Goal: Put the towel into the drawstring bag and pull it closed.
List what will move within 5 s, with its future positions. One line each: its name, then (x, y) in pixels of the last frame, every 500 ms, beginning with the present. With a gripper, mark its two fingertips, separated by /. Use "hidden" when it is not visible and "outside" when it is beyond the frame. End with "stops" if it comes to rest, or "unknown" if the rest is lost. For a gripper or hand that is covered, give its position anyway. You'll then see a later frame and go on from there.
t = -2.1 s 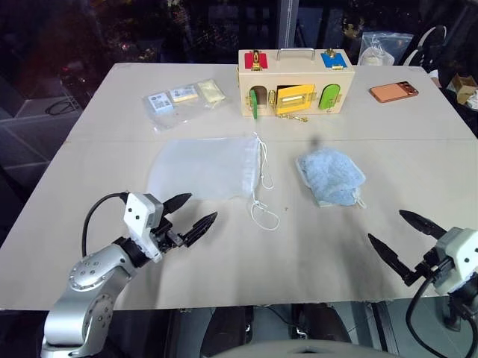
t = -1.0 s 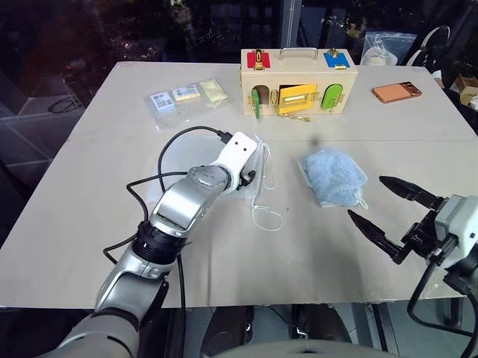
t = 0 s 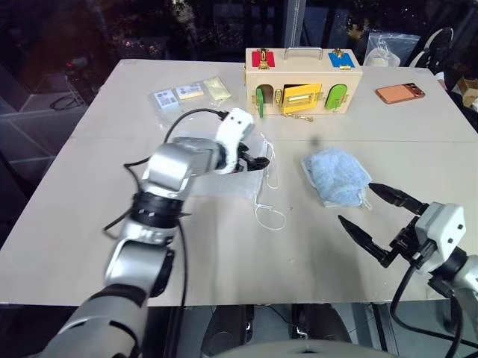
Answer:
white mesh drawstring bag: (205, 168) (205, 160) (212, 139) (210, 140) (210, 140) (210, 140) (208, 136) (226, 136) (235, 136) (233, 136) (228, 136)
light blue towel: (332, 177) (332, 177) (332, 177) (332, 177) (332, 177) (332, 177) (332, 177) (332, 177) (319, 181) (301, 181) (282, 176)
left gripper: (268, 160)/(269, 163) (257, 174)/(259, 176) (225, 169)/(227, 172) (223, 162)/(227, 174) (221, 159)/(226, 174) (220, 156)/(225, 171) (222, 157)/(223, 160) (239, 142)/(240, 145) (248, 138)/(249, 140) (248, 147)/(249, 149) (248, 162)/(248, 164)
right gripper: (338, 215)/(368, 184) (337, 217)/(367, 187) (329, 218)/(358, 187) (326, 218)/(356, 187) (325, 218)/(354, 188) (324, 218)/(353, 189) (325, 217)/(354, 192) (338, 169)/(366, 160) (322, 184)/(339, 177) (309, 183)/(318, 177) (290, 176)/(296, 171)

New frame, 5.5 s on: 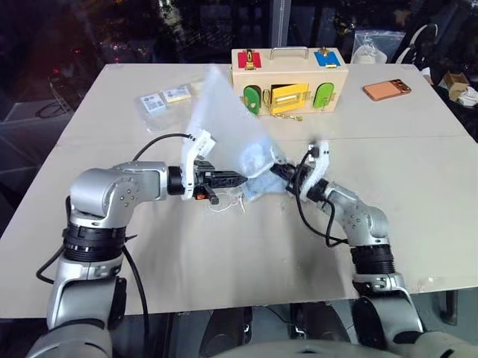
white mesh drawstring bag: (224, 135) (215, 140) (194, 125) (208, 145) (213, 145) (208, 147) (211, 145) (218, 140) (224, 142) (223, 135) (218, 112)
light blue towel: (262, 172) (243, 172) (221, 164) (222, 164) (226, 163) (222, 164) (227, 164) (232, 160) (238, 162) (233, 154) (218, 115)
green arched lock box door: (252, 100) (252, 100) (246, 100) (248, 99) (250, 98) (240, 100) (249, 99) stops
left gripper: (247, 177)/(247, 180) (257, 163)/(258, 166) (255, 164)/(255, 166) (247, 151)/(247, 154) (250, 149)/(250, 152) (225, 175)/(230, 182) (226, 192)/(235, 208) (233, 192)/(239, 204) (239, 194)/(242, 199) (225, 181)/(227, 183) (172, 120)/(174, 122)
right gripper: (270, 169)/(273, 166) (252, 172)/(255, 170) (232, 167)/(235, 164) (261, 172)/(285, 153) (293, 158)/(297, 155) (299, 151)/(302, 150) (300, 101)/(303, 99) (293, 81)/(297, 79) (289, 91)/(293, 88) (304, 94)/(308, 92) (337, 75)/(341, 73)

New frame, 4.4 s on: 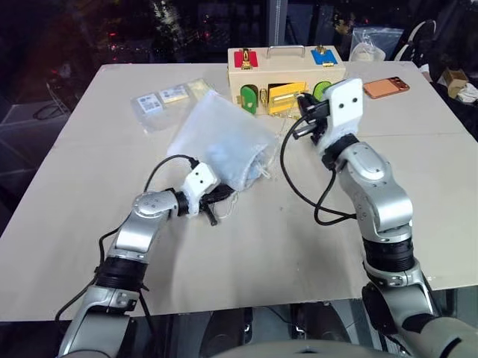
white mesh drawstring bag: (223, 139) (219, 117) (227, 99) (254, 91) (285, 92) (300, 135) (294, 201) (297, 201) stops
light blue towel: (235, 160) (221, 124) (223, 93) (251, 83) (285, 83) (300, 128) (294, 200) (297, 197) stops
green arched lock box door: (249, 99) (249, 99) (249, 99) hidden (252, 95) (254, 99) (254, 99) (258, 101) (259, 101) stops
left gripper: (233, 188)/(235, 190) (184, 135)/(186, 138) (143, 85)/(145, 87) (130, 75)/(133, 77) (125, 67)/(128, 69) (243, 150)/(246, 153) (226, 176)/(235, 189) (192, 189)/(212, 208) (189, 177)/(214, 194) (196, 174)/(222, 191) (199, 180)/(224, 195)
right gripper: (298, 96)/(302, 94) (330, 80)/(334, 78) (352, 66)/(356, 63) outside outside (323, 170)/(325, 167) (330, 215)/(347, 188) (370, 228)/(403, 207) (397, 250)/(426, 227) (393, 249)/(415, 229) (404, 274)/(430, 251)

